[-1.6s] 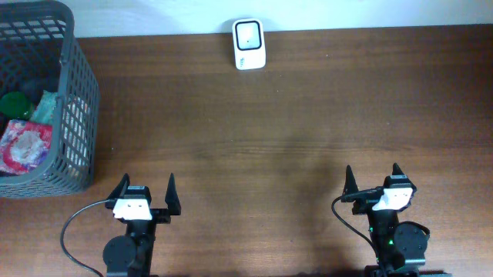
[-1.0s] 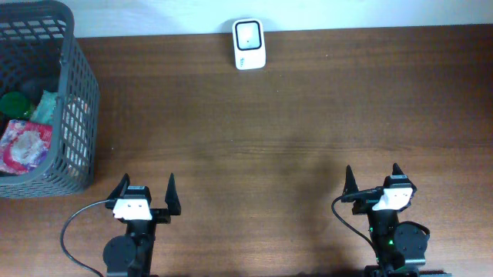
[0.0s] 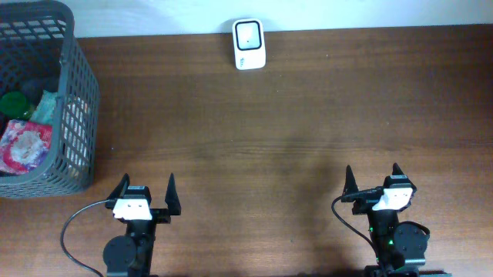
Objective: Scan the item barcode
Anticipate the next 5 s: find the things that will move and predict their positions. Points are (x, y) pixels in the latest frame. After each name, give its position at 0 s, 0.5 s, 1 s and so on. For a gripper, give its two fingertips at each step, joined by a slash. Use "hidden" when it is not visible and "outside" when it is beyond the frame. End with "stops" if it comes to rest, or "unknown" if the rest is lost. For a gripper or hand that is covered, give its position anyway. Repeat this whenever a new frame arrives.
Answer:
red and purple soft pack: (25, 146) (25, 146) (25, 146) (25, 146) (25, 146) (25, 146) (25, 146) hidden hidden (249, 125) (252, 125)
robot's left gripper: (129, 176)/(170, 175) (127, 162)/(173, 170) (39, 84)/(111, 84) outside (2, 147)/(25, 111) (31, 145)/(50, 123) (46, 147)/(46, 147) outside (247, 79)/(247, 79) (249, 120)/(269, 120) (33, 46)/(76, 22)

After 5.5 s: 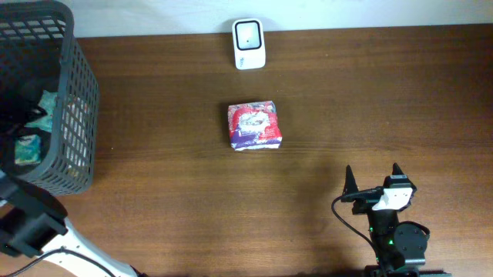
white tube with gold cap: (75, 138) (71, 136) (45, 90) (115, 38) (276, 78) (294, 120) (297, 127) stops
small teal tissue pack: (28, 150) (28, 150) (28, 150) (28, 150) (28, 150) (28, 150) (28, 150) (28, 150) hidden hidden (25, 34)
robot's left gripper: (25, 135)/(47, 114) (77, 152)/(84, 146) (14, 93)/(14, 93) (117, 12)/(118, 12) (294, 95)/(294, 95) (286, 123)/(304, 120) (117, 5)/outside (1, 119)/(28, 104) (28, 155)/(52, 147) (34, 159)/(46, 155) (20, 112)/(20, 112)

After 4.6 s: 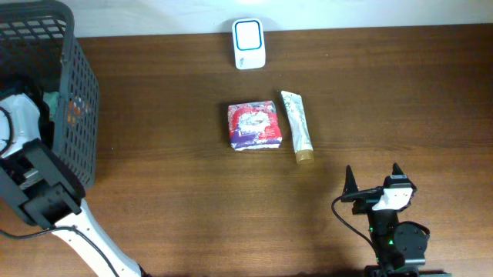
red and purple soft pack: (254, 125) (254, 125) (259, 127) (264, 128) (273, 131) stops
small teal tissue pack: hidden (25, 34) (99, 68) (186, 107) (237, 131) (233, 131) stops
small orange tissue pack: (75, 110) (75, 110) (75, 110) (75, 110) (75, 110) (75, 110) (75, 110) (76, 112) (76, 115) (67, 105) (106, 78)
robot's left gripper: (40, 160)/(40, 160) (15, 66)/(15, 66) (187, 85)/(187, 85) (220, 127)/(220, 127) (237, 134)/(237, 134) (227, 104)/(252, 100) outside/(0, 18) (27, 93)/(51, 82) (70, 101)/(88, 98) (85, 108)/(85, 108) outside

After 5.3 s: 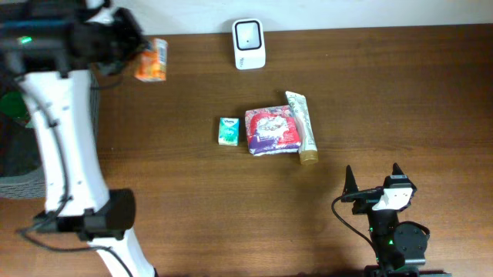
small orange tissue pack: (152, 60) (191, 104) (201, 127) stops
mint green pouch: (44, 111) (44, 111) (44, 111) (44, 111) (44, 111) (47, 112) (56, 115) (62, 117) (62, 117) (48, 88) (78, 36)
robot's left gripper: (143, 44)/(143, 44) (195, 103)/(195, 103) (196, 113)/(210, 109) (58, 0)/outside outside/(29, 71) (44, 115)/(73, 112) (60, 125)/(60, 125) (36, 85)/(39, 84) (49, 129)/(72, 120) (61, 111)/(61, 111) (104, 20)/(105, 20)

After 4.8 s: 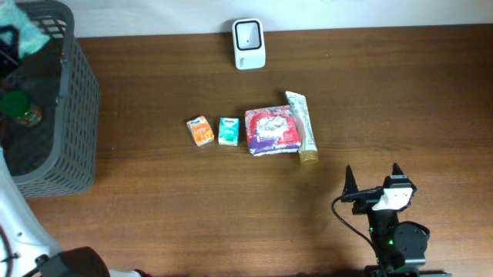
red and purple soft pack: (273, 131) (273, 131) (273, 131) (277, 138) stops
small teal tissue pack: (229, 131) (229, 131) (229, 131) (228, 139) stops
mint green pouch: (20, 29) (193, 51) (230, 89) (235, 106) stops
jar with green lid: (21, 109) (21, 109) (21, 109) (21, 109) (21, 109) (21, 109) (21, 109) hidden hidden hidden (31, 35)
robot's left gripper: (19, 37)/(19, 36) (207, 56)/(208, 56) (234, 94)/(235, 94) (236, 111)/(240, 110) (200, 62)/(231, 58) outside/(11, 23) (11, 113)/(30, 81) (13, 121)/(29, 89) (14, 126)/(28, 96) (15, 125)/(24, 107) (15, 62)/(27, 38)

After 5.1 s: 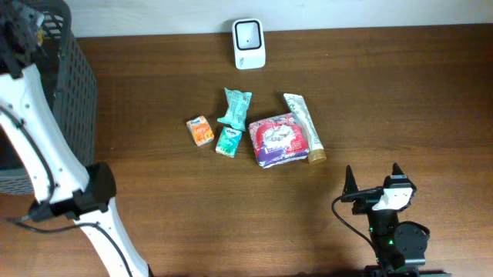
red and purple soft pack: (278, 140) (278, 140) (278, 140) (278, 140) (278, 140) (278, 140) (278, 140) (278, 140) (277, 139) (267, 132) (243, 177)
jar with green lid: (31, 35) (159, 64) (205, 98) (210, 105) stops
robot's left gripper: (9, 45)/(22, 19) (155, 60)/(178, 47) (197, 102)/(216, 96) (151, 61)/(190, 48) (126, 75)/(165, 59) stops
robot's right gripper: (349, 166)/(390, 165) (349, 166)/(390, 165) (349, 166)/(390, 165) (349, 166)/(390, 165) (345, 174)/(385, 152) (323, 102)/(358, 93) (270, 140)/(296, 135) (251, 151)/(274, 142) (265, 148)/(266, 148) (272, 122)/(272, 122) (293, 144)/(293, 144)

